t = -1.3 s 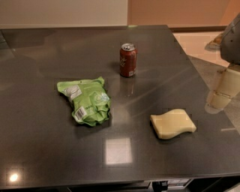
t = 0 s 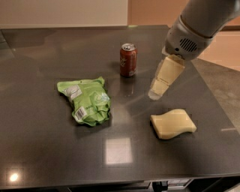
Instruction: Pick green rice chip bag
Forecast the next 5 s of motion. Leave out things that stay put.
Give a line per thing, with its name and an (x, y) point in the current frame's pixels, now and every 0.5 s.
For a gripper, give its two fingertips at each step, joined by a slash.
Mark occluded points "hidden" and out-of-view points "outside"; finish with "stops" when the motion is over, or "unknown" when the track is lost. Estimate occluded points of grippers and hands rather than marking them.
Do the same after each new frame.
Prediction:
green rice chip bag: (87, 100) (87, 100) (87, 100) (87, 100) (87, 100) (87, 100) (87, 100) (86, 100) (86, 99) (90, 97) (94, 89)
robot gripper with beige fingers: (154, 97)/(164, 52) (135, 100)/(147, 56) (119, 106)/(132, 62) (107, 110)/(120, 67) (97, 113)/(110, 71) (93, 118)/(105, 75) (88, 123)/(99, 80) (87, 122)/(98, 83) (88, 118)/(96, 88) (92, 113)/(98, 93) (99, 103)/(103, 88)

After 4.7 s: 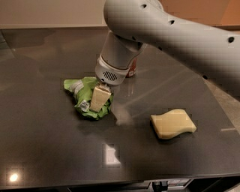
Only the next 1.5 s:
green rice chip bag: (91, 96) (95, 85) (97, 73) (98, 61)
robot gripper with beige fingers: (94, 111)/(99, 94) (101, 99)/(104, 83) (106, 86)/(109, 71) (110, 74)/(112, 57)

